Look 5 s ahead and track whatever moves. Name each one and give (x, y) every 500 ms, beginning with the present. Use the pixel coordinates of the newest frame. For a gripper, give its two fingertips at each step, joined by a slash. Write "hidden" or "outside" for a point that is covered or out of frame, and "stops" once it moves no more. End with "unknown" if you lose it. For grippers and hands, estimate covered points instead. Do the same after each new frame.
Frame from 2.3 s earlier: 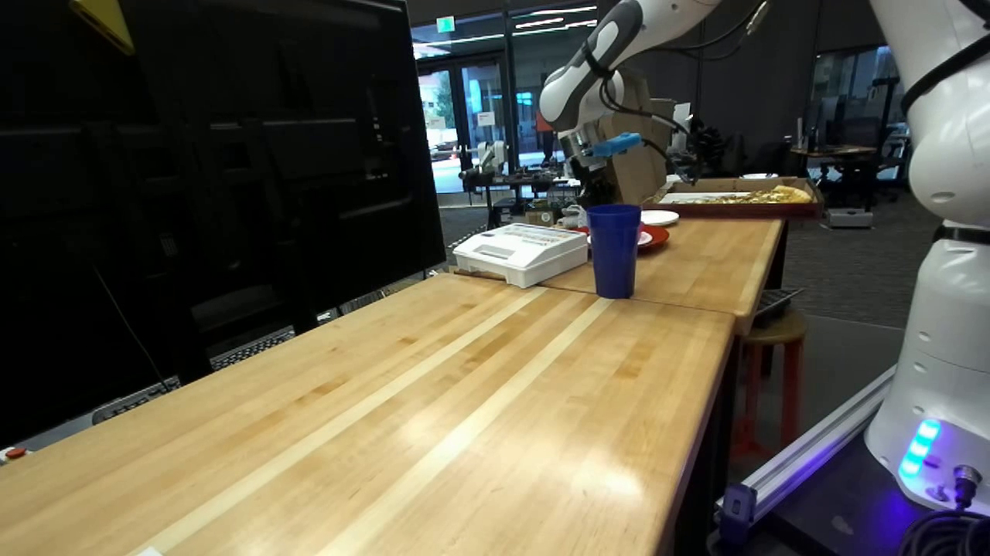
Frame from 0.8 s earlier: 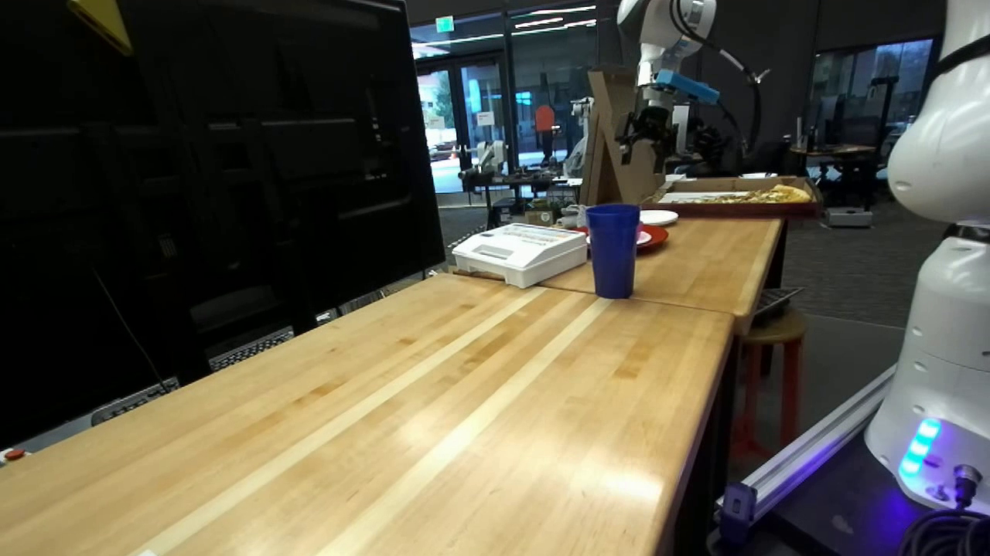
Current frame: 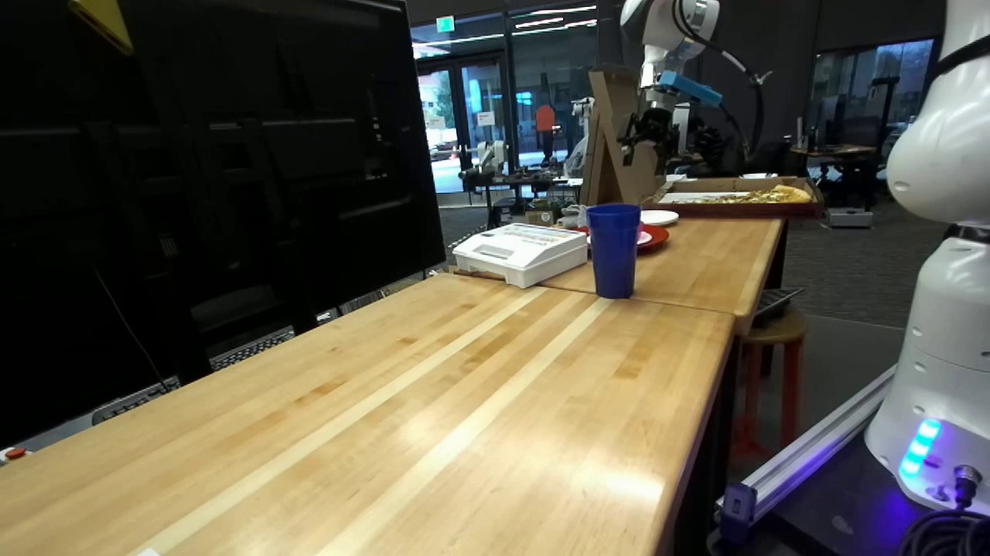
gripper: (658, 177)/(629, 167) (658, 180)/(630, 171) (655, 192)/(628, 181) (659, 201)/(633, 184) (669, 208)/(642, 189) (677, 221)/(649, 201) (674, 232)/(646, 210) (673, 240)/(646, 217) (685, 240)/(657, 217) (677, 237)/(651, 212) (673, 235)/(648, 210)

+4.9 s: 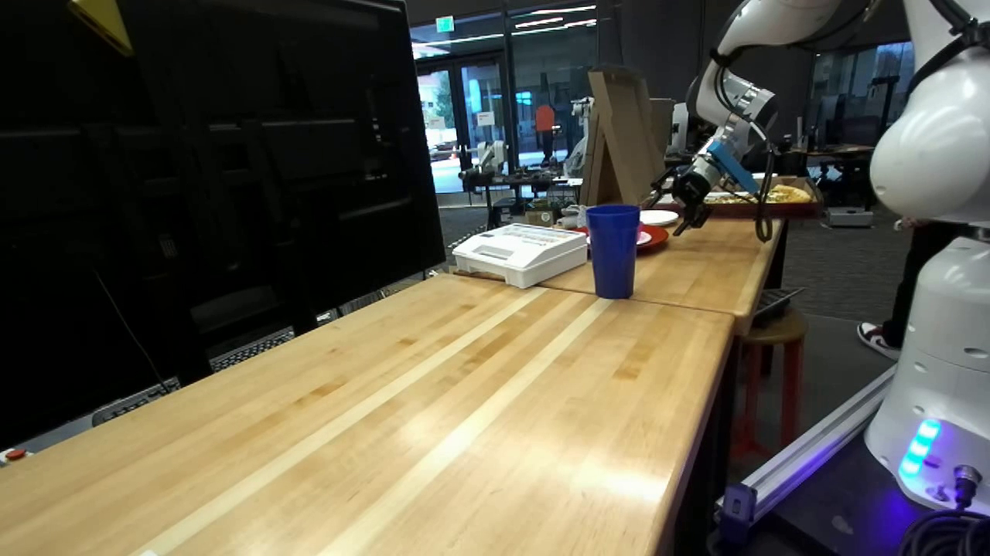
gripper: (674, 235)/(648, 210) (670, 234)/(646, 208) (671, 237)/(646, 212) (667, 237)/(643, 212) (664, 238)/(641, 211) (663, 234)/(643, 205) (663, 230)/(646, 202) (664, 235)/(646, 205) (651, 234)/(642, 218) (650, 221)/(649, 219) (651, 217)/(650, 215)

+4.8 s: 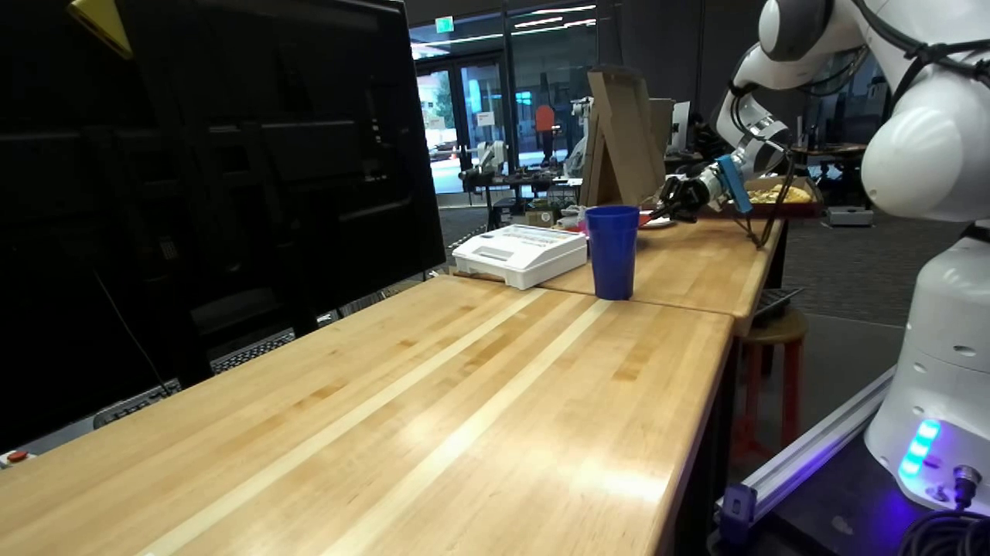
red plate: (614, 227) (613, 227) (619, 227) (627, 227) (631, 227) (635, 227) stops
gripper: (652, 218)/(651, 216) (651, 220)/(651, 218) (660, 223)/(659, 221) (667, 223)/(667, 221) (674, 223)/(673, 221) (681, 222)/(680, 220) stops

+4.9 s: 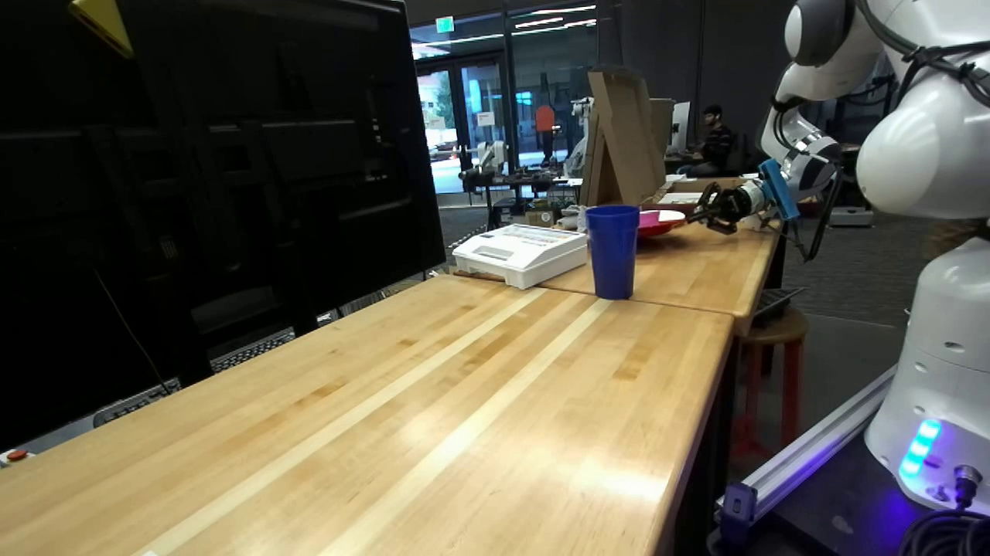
gripper: (688, 222)/(687, 220) (684, 223)/(683, 222) (678, 225)/(676, 223) (676, 227)/(673, 223) (684, 235)/(669, 217) (689, 237)/(667, 209) (688, 231)/(669, 202) (698, 226)/(677, 198) (700, 215)/(677, 191) (703, 216)/(679, 195) (701, 208)/(676, 185)

